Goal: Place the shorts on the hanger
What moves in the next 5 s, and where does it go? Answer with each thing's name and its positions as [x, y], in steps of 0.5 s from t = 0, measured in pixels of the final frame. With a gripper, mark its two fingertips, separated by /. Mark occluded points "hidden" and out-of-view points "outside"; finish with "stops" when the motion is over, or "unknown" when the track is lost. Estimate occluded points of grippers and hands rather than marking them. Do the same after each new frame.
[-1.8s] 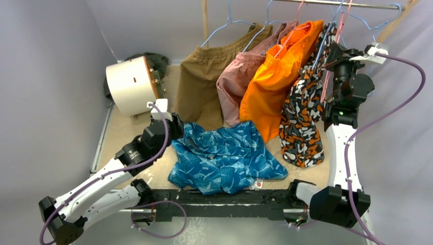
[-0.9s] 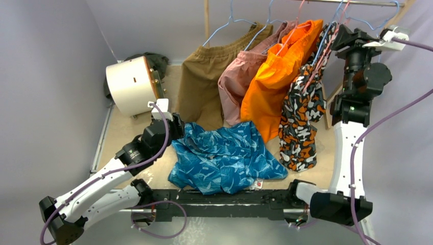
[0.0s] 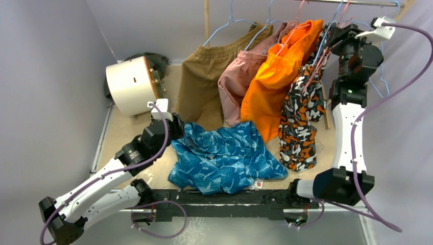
pink wire hanger: [327, 50] [329, 49] [329, 49] [327, 49] [329, 47] [332, 42] [332, 41] [333, 46] [333, 52] [332, 56] [330, 68]
robot's right gripper: [336, 27]/[347, 31] [342, 28]/[349, 31] [339, 29]/[349, 33] [337, 28]/[349, 34] [337, 28]/[343, 32] [342, 27]/[342, 27] [343, 26]/[343, 26] [342, 31]/[342, 31] [346, 40]/[346, 40] [344, 43]/[344, 43] [344, 55]/[344, 55]

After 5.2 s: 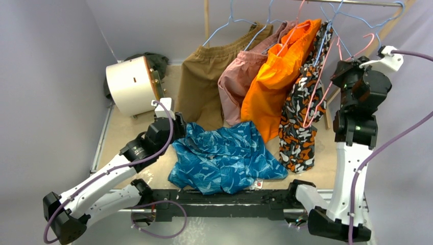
pink wire hanger: [329, 78] [329, 105] [312, 110] [271, 109] [256, 119] [246, 146] [237, 143] [235, 143] [245, 146] [251, 153] [249, 156]
robot's left gripper: [175, 122]/[185, 122] [172, 122]/[181, 121] [162, 119]/[172, 118] [122, 103]/[131, 98] [124, 102]/[135, 100] [154, 120]/[166, 117] [163, 136]/[175, 132] [176, 139]/[184, 138] [180, 140]/[188, 139] [184, 138]/[185, 138] [186, 130]/[187, 130]
robot's right gripper: [343, 62]/[343, 62] [345, 88]/[345, 88] [319, 105]/[319, 105] [274, 94]/[274, 94] [243, 104]/[243, 104] [242, 139]/[242, 139] [217, 126]/[217, 126] [239, 129]/[239, 129] [245, 134]/[245, 134] [246, 143]/[246, 143] [245, 148]/[245, 148]

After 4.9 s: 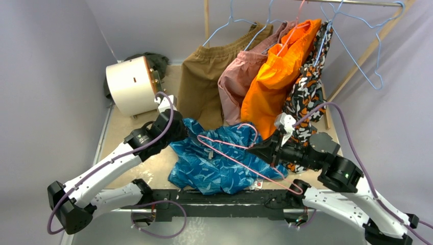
pink wire hanger: [250, 157] [238, 151] [232, 149] [221, 133] [213, 127] [217, 114] [215, 111] [217, 119] [220, 119] [224, 120] [237, 129]
blue patterned shorts: [221, 158] [221, 158] [220, 158] [217, 153] [212, 147] [215, 134] [210, 128] [209, 136] [210, 136] [211, 135] [214, 141]
robot's left gripper: [186, 129]/[187, 129] [186, 129]/[187, 129] [187, 128]/[188, 128] [196, 115]/[197, 115] [201, 114]/[201, 114] [210, 100]/[210, 100] [217, 96]/[217, 96] [217, 108]/[220, 107] [211, 116]/[221, 115] [199, 108]/[207, 114] [172, 93]/[182, 113]
robot's right gripper: [247, 148]/[247, 148] [235, 143]/[235, 143] [229, 140]/[229, 140] [215, 124]/[215, 124] [207, 119]/[207, 119] [216, 105]/[216, 105] [217, 97]/[217, 97] [219, 109]/[219, 109] [226, 105]/[226, 105] [234, 107]/[234, 107] [251, 118]/[251, 118]

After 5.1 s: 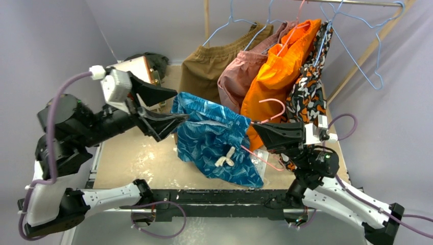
pink wire hanger: [240, 132] [238, 147] [236, 149] [233, 149] [231, 149] [228, 151] [227, 152] [227, 152] [221, 147] [207, 135] [188, 118]
blue patterned shorts: [215, 142] [212, 154] [211, 156] [211, 158] [209, 159] [208, 159] [206, 160] [206, 160] [206, 159] [201, 156] [191, 149]
robot's left gripper: [179, 92]/[190, 113] [217, 106]/[222, 127] [219, 119]/[221, 140] [221, 134]/[222, 144] [228, 139]/[228, 143] [233, 142]/[233, 145] [232, 145]/[232, 146] [232, 145]/[232, 146] [228, 142]/[228, 143] [216, 129]/[216, 130] [181, 113]/[182, 114]
robot's right gripper: [253, 122]/[253, 122] [248, 136]/[248, 136] [245, 140]/[245, 140] [240, 140]/[240, 140] [238, 139]/[238, 139] [232, 139]/[232, 139] [232, 141]/[232, 141] [231, 141]/[231, 141] [237, 140]/[237, 137] [245, 137]/[248, 125] [244, 128]/[251, 122]

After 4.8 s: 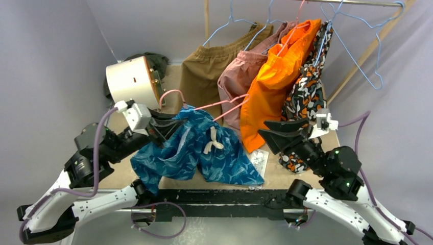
pink wire hanger: [191, 122] [181, 112] [176, 108] [176, 109] [176, 109] [173, 106] [173, 111] [177, 120] [177, 111] [185, 123] [193, 133]
blue patterned shorts: [191, 150] [189, 147] [185, 145] [185, 145] [185, 145] [184, 142] [182, 140] [185, 145] [190, 126] [191, 140] [195, 150]
robot's left gripper: [187, 116]/[188, 117] [177, 108]/[177, 108] [169, 104]/[170, 104] [172, 103]/[172, 104] [172, 104]/[173, 104] [167, 103]/[168, 103] [160, 111]/[161, 112] [168, 119]/[168, 119] [154, 96]/[155, 98] [173, 119]/[174, 120] [186, 126]/[187, 127]
robot's right gripper: [257, 128]/[262, 121] [224, 134]/[232, 130] [218, 134]/[225, 129] [210, 141]/[217, 135] [210, 135]/[218, 132] [220, 123]/[220, 123] [235, 96]/[235, 96] [245, 103]/[245, 103] [278, 58]/[278, 58] [248, 96]/[248, 96] [256, 109]/[256, 109]

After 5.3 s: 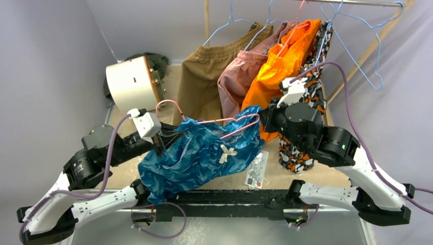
pink wire hanger: [198, 137] [192, 136] [191, 131] [196, 128] [195, 126] [193, 125] [207, 124] [205, 128] [208, 123] [206, 117] [204, 114]
blue patterned shorts: [198, 153] [195, 153] [194, 150] [195, 150] [195, 149] [195, 148] [202, 146] [204, 145] [210, 140] [213, 131] [214, 126]
robot's left gripper: [187, 129]/[188, 130] [184, 128]/[184, 128] [180, 118]/[180, 119] [191, 118]/[191, 118] [186, 115]/[187, 116] [186, 114]/[187, 115] [203, 114]/[204, 114] [199, 121]/[200, 121] [204, 116]/[205, 116] [196, 114]/[196, 114] [183, 113]/[183, 114]
robot's right gripper: [259, 111]/[259, 111] [259, 111]/[259, 111] [257, 112]/[257, 112] [249, 114]/[249, 114] [254, 114]/[254, 114] [248, 118]/[248, 118] [221, 110]/[221, 110] [223, 125]/[225, 124] [214, 118]/[216, 116] [216, 127]/[223, 120] [230, 133]/[236, 119]

